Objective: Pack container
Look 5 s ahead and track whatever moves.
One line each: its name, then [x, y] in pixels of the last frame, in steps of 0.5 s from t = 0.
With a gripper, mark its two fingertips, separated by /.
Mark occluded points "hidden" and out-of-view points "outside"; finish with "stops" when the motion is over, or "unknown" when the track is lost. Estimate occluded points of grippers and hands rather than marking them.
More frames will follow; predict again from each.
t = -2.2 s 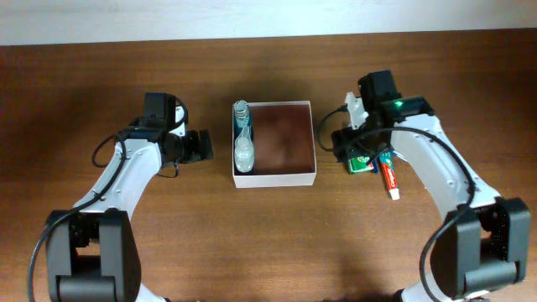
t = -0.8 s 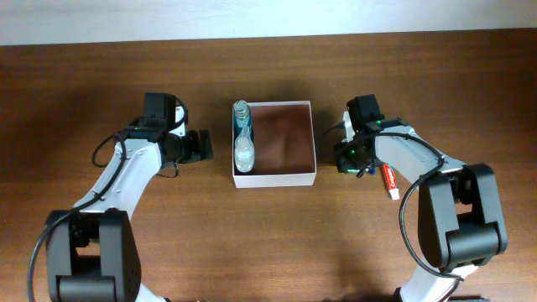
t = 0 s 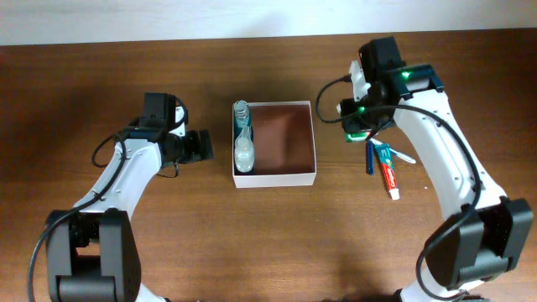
small green soap box: [356, 126] [293, 124] [278, 135] [283, 143] [295, 143] stops
robot's right gripper: [344, 125]/[356, 123] [275, 124]/[288, 123] [269, 134]/[280, 134] [272, 143]/[280, 143] [275, 142]/[284, 141] [355, 117]/[383, 119] [386, 153]/[414, 156] [380, 176]/[400, 177] [378, 179]/[396, 179] [378, 177]/[394, 177] [383, 177]/[390, 177]

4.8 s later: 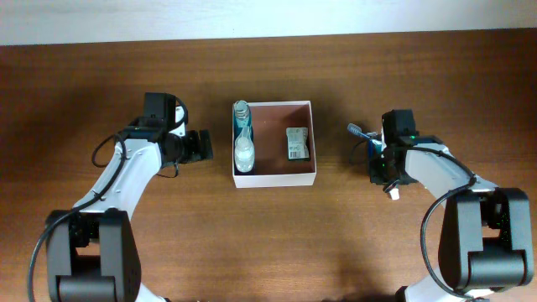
red and teal toothpaste tube: [388, 171] [390, 169] [386, 151] [329, 136] [285, 128] [274, 144] [264, 153] stops
robot's right gripper: [381, 176]/[391, 176] [387, 180]/[388, 180] [389, 144]/[390, 144] [315, 115]/[315, 115] [282, 132]/[282, 132] [272, 137]/[295, 133] [328, 131]/[355, 131] [370, 139]/[399, 141] [397, 142]/[436, 145] [387, 149]/[422, 143] [379, 156]/[411, 149]

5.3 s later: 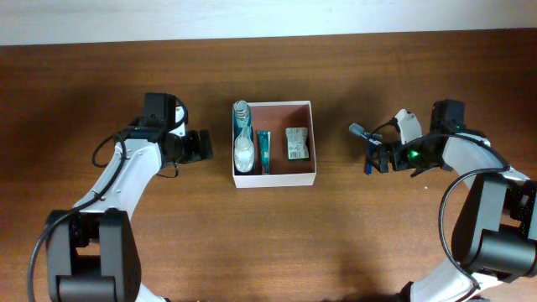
blue and white toothbrush: [381, 146] [381, 150] [381, 150] [381, 150] [383, 151] [384, 154] [383, 157] [383, 158] [382, 159] [381, 148] [345, 126]
blue disposable razor: [369, 154] [368, 154] [369, 154] [369, 154] [367, 145] [366, 142] [364, 143] [365, 144] [366, 145] [365, 143] hidden
robot's right gripper: [369, 161]/[398, 156] [365, 167]/[392, 167] [366, 168]/[390, 164] [380, 162]/[396, 159] [385, 160]/[387, 159] [383, 150]/[383, 150] [361, 139]/[388, 135] [355, 167]/[389, 163] [380, 162]/[380, 162] [378, 159]/[378, 159] [353, 128]/[354, 128]

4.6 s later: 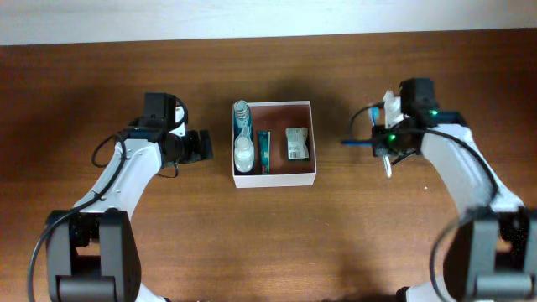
blue and white toothbrush: [381, 142] [332, 121] [276, 133] [280, 139] [284, 134] [283, 137] [277, 144] stops
robot's right gripper: [379, 145]/[379, 145] [334, 128]/[334, 127] [276, 138]/[276, 138] [280, 143]/[280, 143] [283, 136]/[283, 136] [282, 142]/[282, 142] [281, 144]/[282, 144] [274, 122]/[281, 122] [332, 102]/[372, 110] [356, 117]/[392, 132] [371, 131]/[400, 141]

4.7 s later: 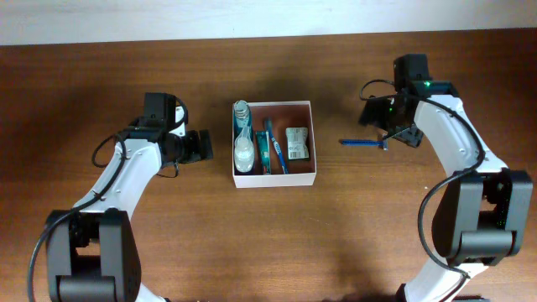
robot's right gripper: [365, 122]/[400, 137] [376, 138]/[398, 144] [382, 140]/[392, 143] [382, 135]/[390, 137] [382, 139]/[390, 141] [382, 140]/[390, 142] [377, 138]/[388, 140] [380, 126]/[380, 126] [377, 129]/[377, 129] [380, 147]/[380, 147] [378, 152]/[378, 152]

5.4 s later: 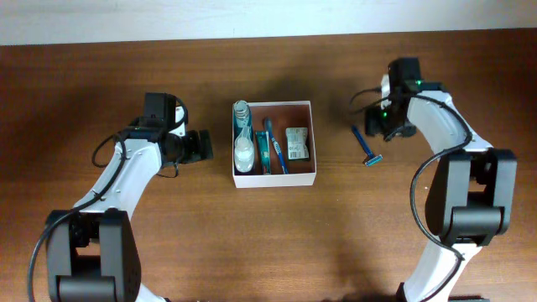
blue disposable razor: [364, 146] [364, 146] [366, 144] [369, 143] [370, 143] [338, 116] [296, 127] [288, 138] [280, 149] [275, 154] [275, 154]
robot's right gripper: [368, 129]/[391, 130] [352, 133]/[369, 129] [355, 142]/[367, 139] [363, 142]/[364, 142] [366, 143]/[366, 143] [334, 111]/[334, 111] [285, 122]/[285, 122] [284, 130]/[284, 130] [279, 133]/[291, 132] [303, 103]/[330, 102] [364, 134]/[416, 131]

